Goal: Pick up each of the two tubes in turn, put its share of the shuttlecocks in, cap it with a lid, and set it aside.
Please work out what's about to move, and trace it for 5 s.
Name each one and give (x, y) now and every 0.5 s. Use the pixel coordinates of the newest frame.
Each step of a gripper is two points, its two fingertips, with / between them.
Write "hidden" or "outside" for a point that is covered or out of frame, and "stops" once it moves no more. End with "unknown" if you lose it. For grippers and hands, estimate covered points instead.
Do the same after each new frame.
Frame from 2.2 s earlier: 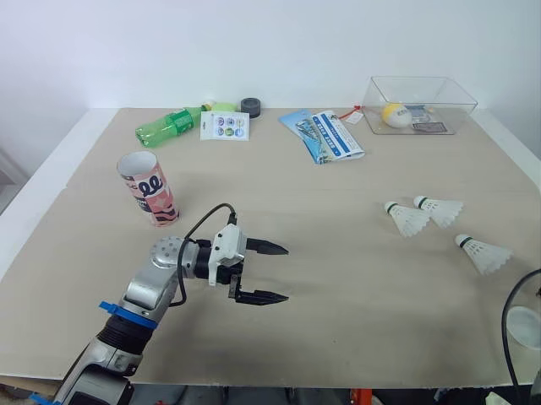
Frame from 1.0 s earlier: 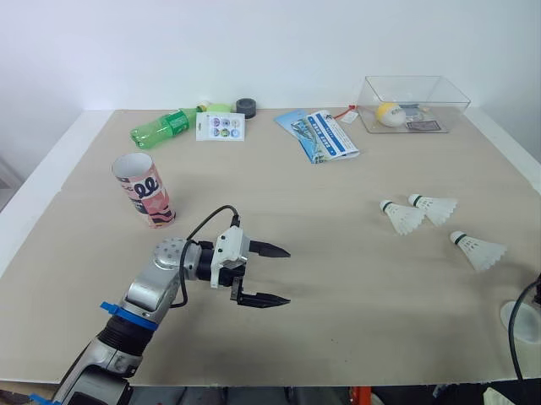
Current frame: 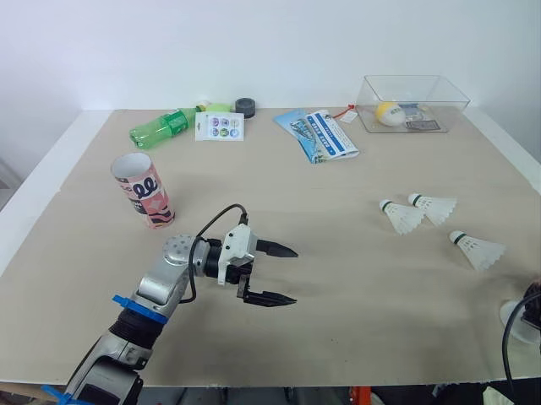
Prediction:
pink patterned tube: (145, 190) (145, 190) (145, 188) (143, 186) (143, 186) (141, 186) (140, 184) (141, 182) (145, 181) (226, 207) (275, 226)
left gripper: (298, 256)/(297, 301) (298, 257)/(296, 301) (277, 238)/(286, 277) (234, 220)/(259, 245) (151, 234)/(191, 236) (135, 223)/(175, 223) (135, 207)/(174, 207) (136, 200)/(173, 199) (140, 199)/(174, 200) (211, 220)/(229, 242) (252, 241)/(259, 267)
right gripper: outside (530, 266)/(503, 270) (398, 226)/(373, 249) (299, 223)/(293, 260) (266, 210)/(262, 246) (266, 202)/(258, 236) (273, 199)/(262, 233) (275, 197)/(264, 231) (276, 197)/(265, 232) (298, 189)/(284, 223) (322, 213)/(313, 252)

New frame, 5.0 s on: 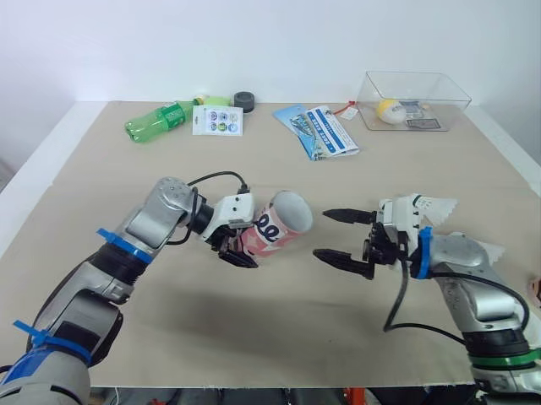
pink patterned tube: (275, 226) (295, 229) (297, 227) (299, 226) (301, 224) (303, 217) (305, 211) (306, 217) (307, 222) (311, 221) (318, 226)
white shuttlecock: (403, 216) (407, 218) (409, 217) (411, 217) (409, 212) (390, 190) (370, 167) (339, 194) (336, 203) hidden hidden
white shuttlecock: (478, 251) (482, 254) (485, 255) (487, 256) (489, 257) (489, 256) (488, 256) (489, 257) (489, 256) (493, 257) (499, 256)
white shuttlecock: (434, 208) (438, 210) (440, 211) (442, 212) (444, 213) hidden hidden hidden hidden (449, 213) (455, 216)
round white lid: (522, 325) hidden hidden hidden hidden hidden (529, 329) (530, 331) (530, 330) (532, 331) (536, 335)
left gripper: (252, 241)/(259, 267) (265, 236)/(271, 259) (268, 237)/(274, 259) (270, 237)/(276, 260) (272, 236)/(279, 259) (274, 230)/(282, 252) (277, 224)/(285, 246) (278, 230)/(285, 252) (279, 235)/(286, 258) (283, 235)/(291, 258) (289, 239)/(297, 262)
right gripper: (322, 213)/(313, 252) (335, 209)/(325, 247) (359, 212)/(347, 239) (382, 215)/(369, 230) (398, 213)/(384, 220) (381, 195)/(372, 202) (365, 177)/(360, 184) (331, 194)/(331, 213) (337, 180)/(337, 220) (404, 184)/(387, 224) (473, 228)/(439, 243)

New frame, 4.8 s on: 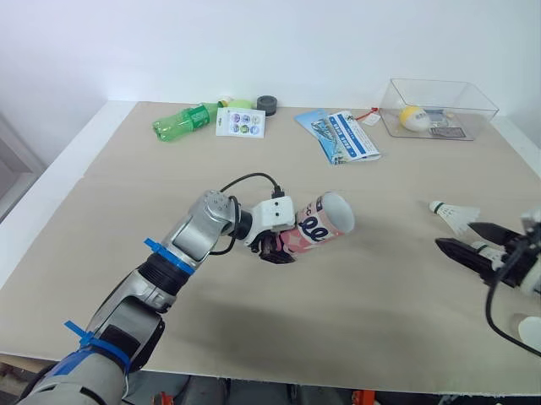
pink patterned tube: (316, 224) (320, 228) (323, 231) (326, 234) (325, 233) (323, 233) (322, 233) (322, 233) (322, 233) (325, 232) (326, 231)
white shuttlecock: (499, 261) (500, 250) (501, 239) (500, 229) (491, 221) (489, 219) (488, 219) (489, 224) (490, 239) (494, 252) (492, 261)
left gripper: (288, 237)/(296, 261) (291, 241)/(299, 265) (294, 245)/(302, 269) (296, 248)/(304, 272) (295, 248)/(303, 272) (294, 248)/(302, 272) (294, 248)/(302, 272) (294, 248)/(302, 272) (295, 248)/(302, 271) stops
right gripper: (467, 224)/(434, 240) (481, 234)/(445, 247) (494, 244)/(456, 254) (501, 248)/(461, 256) (482, 224)/(444, 235) (469, 210)/(433, 223) (467, 210)/(432, 223) (472, 219)/(436, 229) (469, 228)/(431, 240) (474, 221)/(440, 231) (503, 225)/(467, 236)

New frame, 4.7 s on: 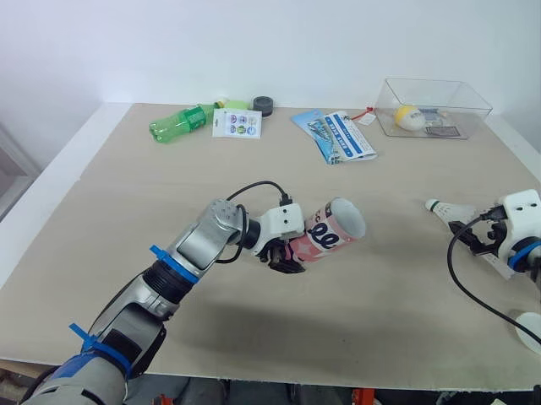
pink patterned tube: (326, 231) (326, 231) (328, 231) (330, 232) (330, 232) (330, 232) (325, 228) (324, 224) stops
white shuttlecock: (497, 256) (488, 264) (483, 269) (480, 272) (482, 268) (480, 260) (440, 165) hidden hidden hidden hidden
right gripper: (480, 214)/(449, 222) (518, 232)/(479, 246) (516, 247)/(474, 260) (487, 260)/(444, 267) (475, 252)/(435, 259) (469, 258)/(461, 260) (427, 175)/(421, 180) (420, 153)/(408, 177) (413, 132)/(396, 174) (474, 204)/(436, 218) (461, 200)/(433, 210)

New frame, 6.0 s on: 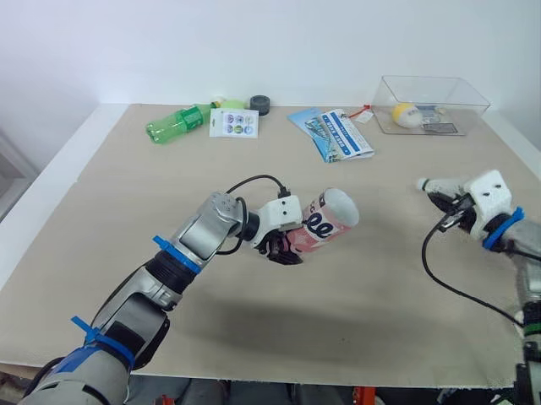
pink patterned tube: (323, 222) (322, 219) (323, 219) (323, 219) (322, 218) (316, 214) (315, 215) (314, 217) (317, 223) (330, 233) (337, 230)
white shuttlecock: (445, 189) (385, 162) (349, 194) (338, 205) hidden hidden hidden (320, 204) (319, 211) (334, 221) (341, 216)
left gripper: (296, 238)/(303, 262) (296, 235)/(303, 259) (297, 235)/(304, 258) (297, 235)/(304, 258) (296, 235)/(304, 258) (292, 232)/(300, 255) (295, 233)/(303, 256) (300, 233)/(310, 256) (314, 236)/(327, 259) (327, 245)/(341, 270) (335, 243)/(348, 268)
right gripper: (434, 192)/(428, 194) (379, 176)/(375, 181) (358, 175)/(354, 196) (361, 139)/(356, 183) (321, 210)/(323, 215) (314, 208)/(315, 214) (355, 175)/(353, 187) (392, 160)/(384, 178) (426, 211)/(410, 240) (507, 257)/(493, 290) (522, 292)/(512, 323)

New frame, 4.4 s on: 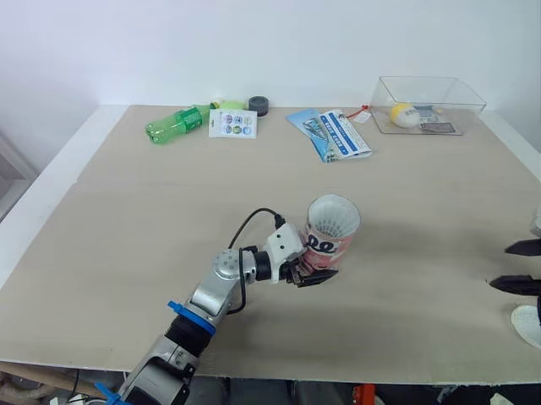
white shuttlecock: (332, 222) (339, 217) (342, 216) (340, 218) (337, 220) (336, 224) (336, 227) (336, 224) (335, 218) hidden hidden
round white lid: (532, 326) (532, 326) (533, 326) (531, 324) (529, 321) (503, 297) (472, 268) (420, 214) (366, 198) (338, 202) (334, 202)
left gripper: (325, 246)/(339, 271) (333, 243)/(347, 269) (336, 244)/(350, 269) (335, 245)/(349, 271) (331, 248)/(345, 273) (329, 249)/(342, 274) (327, 250)/(340, 275) (326, 249)/(340, 275) (326, 247)/(339, 272) stops
right gripper: (505, 251)/(489, 283) (519, 285)/(508, 317) (524, 310)/(511, 338) (525, 319)/(511, 340) (524, 318)/(512, 332) (501, 300)/(492, 309) (472, 277)/(467, 284) (425, 226)/(423, 232) (376, 212)/(378, 218) (353, 215)/(356, 220) (349, 214)/(353, 220)

